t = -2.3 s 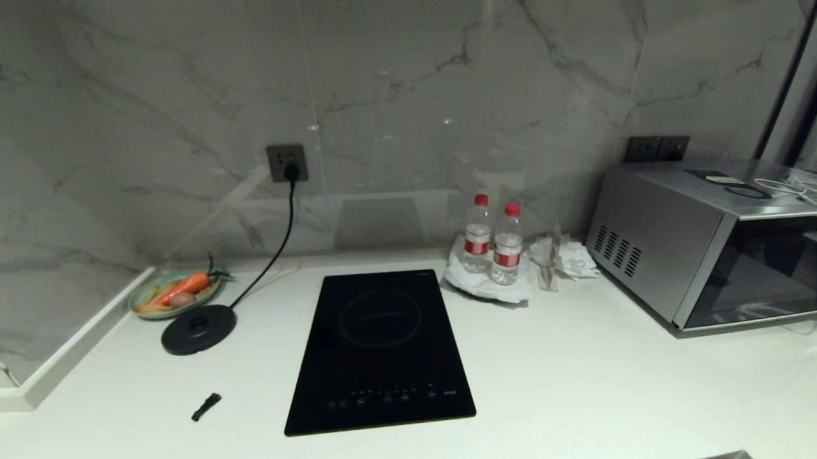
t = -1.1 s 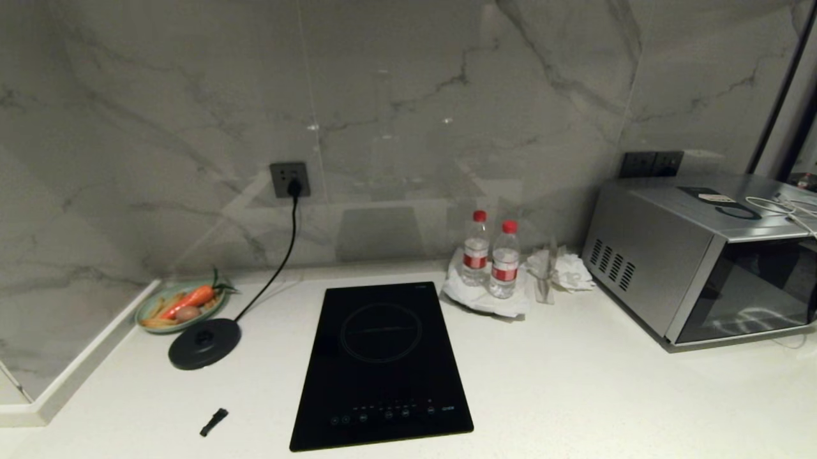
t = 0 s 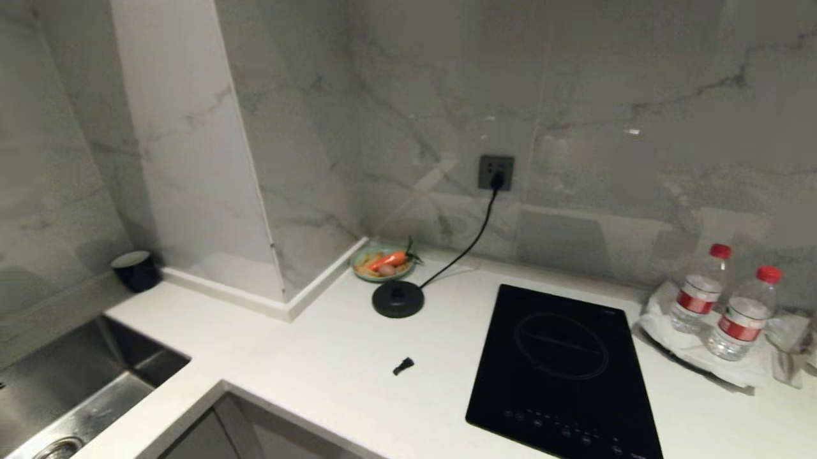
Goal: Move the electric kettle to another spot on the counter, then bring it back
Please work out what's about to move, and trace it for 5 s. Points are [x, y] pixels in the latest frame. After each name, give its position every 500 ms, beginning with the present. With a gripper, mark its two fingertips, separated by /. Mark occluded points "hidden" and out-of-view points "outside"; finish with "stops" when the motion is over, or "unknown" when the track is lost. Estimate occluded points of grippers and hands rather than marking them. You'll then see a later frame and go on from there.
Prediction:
robot's left gripper: outside outside outside outside outside outside outside outside [87, 380]/[90, 379] [95, 408]/[98, 407] [84, 401]/[96, 397]

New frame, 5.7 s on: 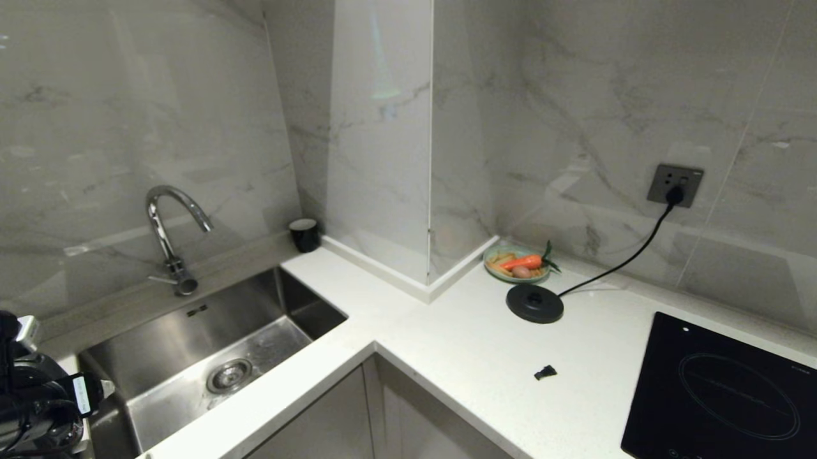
robot's left gripper: [44, 411]/[112, 387] [55, 391]/[130, 366] [49, 401]/[130, 374] [54, 384]/[133, 358] [60, 378]/[137, 352] [61, 372]/[138, 347] [63, 369]/[138, 345] [52, 373]/[129, 346] [51, 361]/[127, 334] stops

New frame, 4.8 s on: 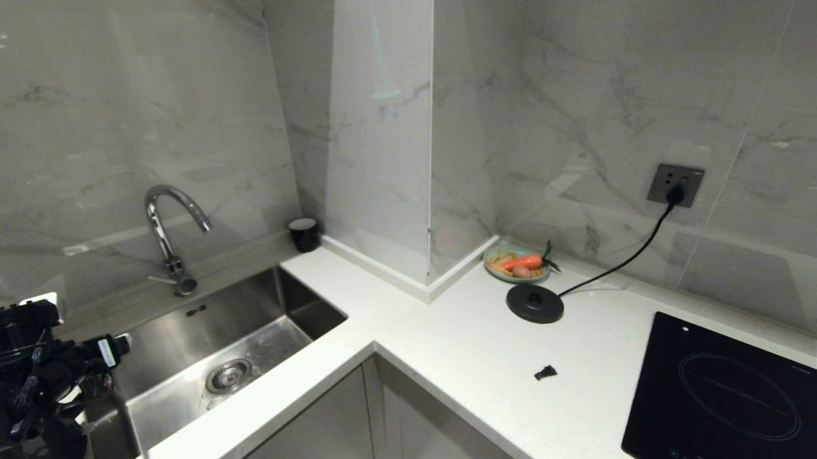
black electric kettle: [31, 421] [31, 421] [34, 419] [37, 416] [43, 401] [52, 381] [69, 361] [79, 352] [84, 349] [94, 344] [108, 341]
robot's left gripper: [54, 363]/[129, 337] [52, 362]/[128, 335] [70, 356]/[111, 341] [82, 352]/[98, 346] [76, 335]/[92, 330] [85, 309]/[101, 304] [117, 282]/[133, 279] [136, 275]/[152, 272] [140, 274]/[156, 271] [140, 272]/[156, 270] [151, 269]/[167, 266]

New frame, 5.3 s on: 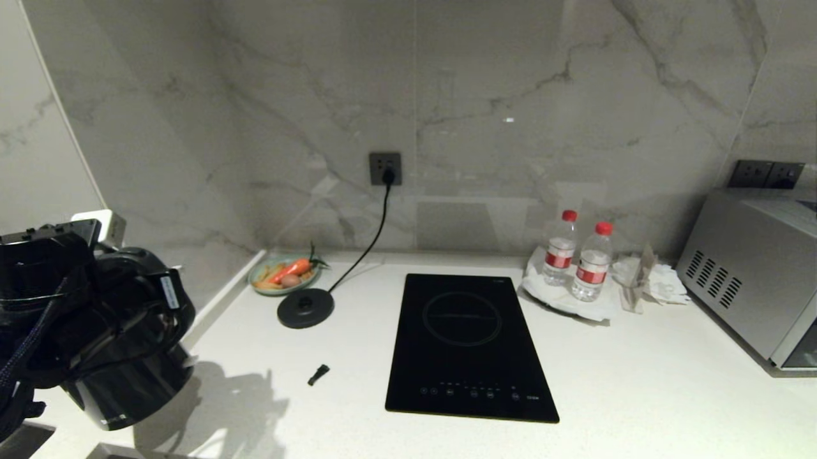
black electric kettle: [119, 340] [118, 343] [133, 336] [172, 319] [234, 293] [281, 282] [292, 291] [292, 295] stops
robot's left gripper: [161, 269]/[177, 267] [166, 269]/[182, 266] [168, 270]/[183, 267] [214, 256]/[229, 255] [286, 228]/[299, 228] [325, 224]/[337, 223] [334, 242]/[345, 241] [336, 251]/[347, 250] [329, 253]/[339, 253] [329, 258]/[340, 257] [319, 261]/[353, 260]

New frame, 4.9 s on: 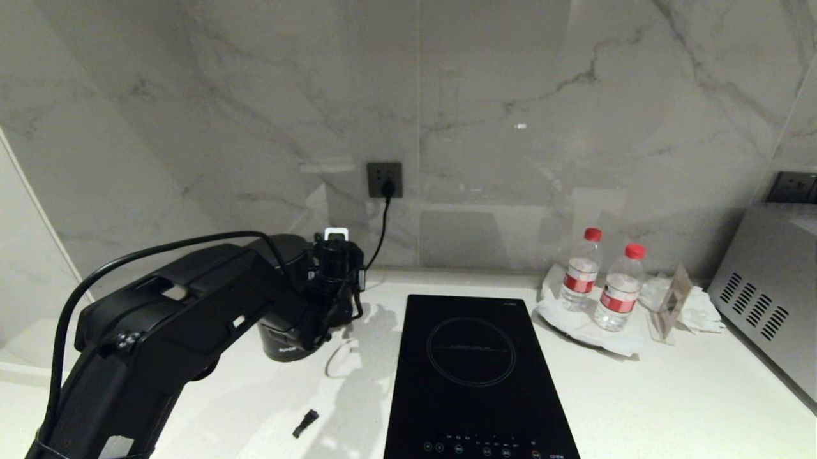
black electric kettle: [287, 298] [287, 298] [287, 298] [287, 298] [287, 298] [286, 297] [281, 291] [277, 286] [267, 276] [262, 270] [262, 270]
robot's left gripper: [320, 261]/[352, 260] [312, 270]/[354, 269] [300, 284]/[348, 283] [291, 288]/[347, 288] [287, 287]/[345, 288] [334, 299]/[387, 308] [353, 322]/[402, 335] [355, 323]/[405, 336] [355, 320]/[406, 332] [363, 295]/[413, 311] [345, 289]/[393, 299]

